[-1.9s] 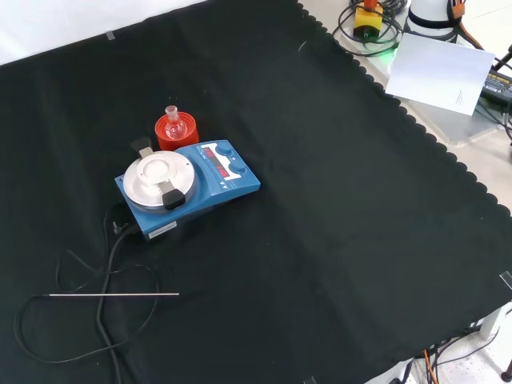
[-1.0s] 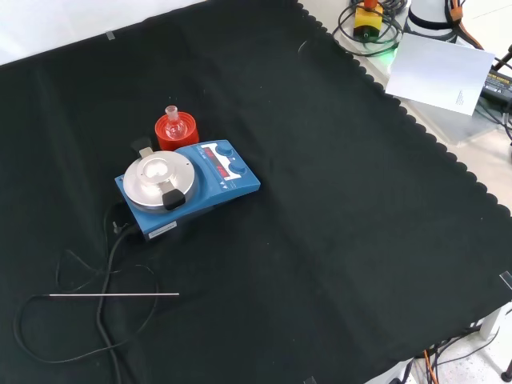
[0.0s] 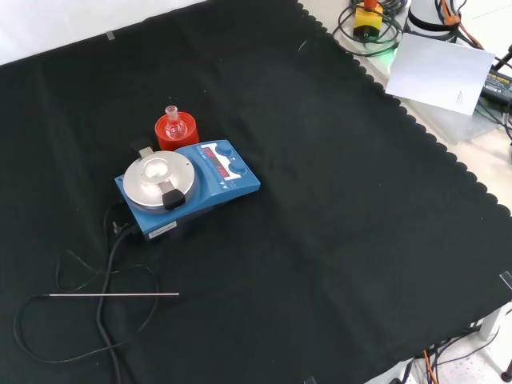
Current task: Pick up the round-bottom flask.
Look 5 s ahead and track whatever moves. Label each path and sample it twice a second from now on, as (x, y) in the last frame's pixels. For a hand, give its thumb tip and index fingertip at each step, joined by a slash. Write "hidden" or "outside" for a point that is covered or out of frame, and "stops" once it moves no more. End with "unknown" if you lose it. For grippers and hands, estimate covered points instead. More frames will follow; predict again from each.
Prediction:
white robot hand: outside outside outside (182, 74)/(148, 71) (185, 87)/(150, 83) (186, 97)/(152, 92) (185, 105)/(151, 99) (186, 113)/(153, 106) (188, 118)/(157, 111) (190, 121)/(163, 114) (188, 121)/(164, 114)

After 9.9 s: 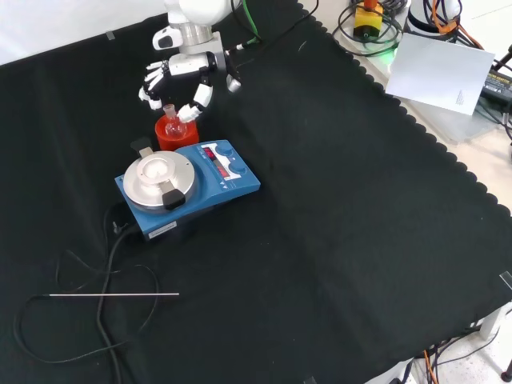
white robot hand: (181, 117)/(158, 106) (178, 118)/(158, 108) (175, 115)/(166, 109) (174, 112)/(169, 108) (182, 124)/(157, 114) (188, 131)/(158, 124) (186, 134)/(161, 130) (188, 132)/(163, 130) (193, 131)/(163, 128) (194, 134)/(164, 132) (193, 136)/(165, 134)

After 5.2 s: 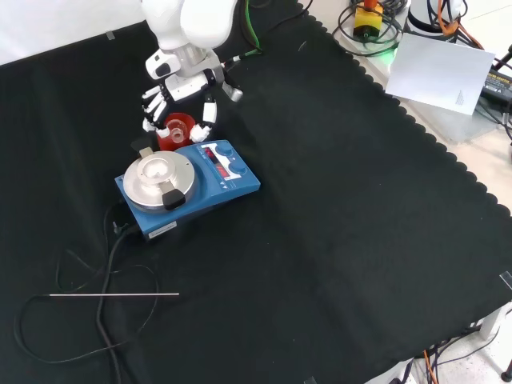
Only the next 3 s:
glass round-bottom flask: (176, 131) (177, 131) (178, 130) (178, 127) (176, 121) (175, 108) (174, 102)
white robot hand: (193, 137)/(166, 134) (192, 138)/(170, 135) (191, 138)/(171, 135) (190, 133)/(173, 129) (187, 120)/(169, 115) (184, 105)/(167, 100) (183, 98)/(166, 93)

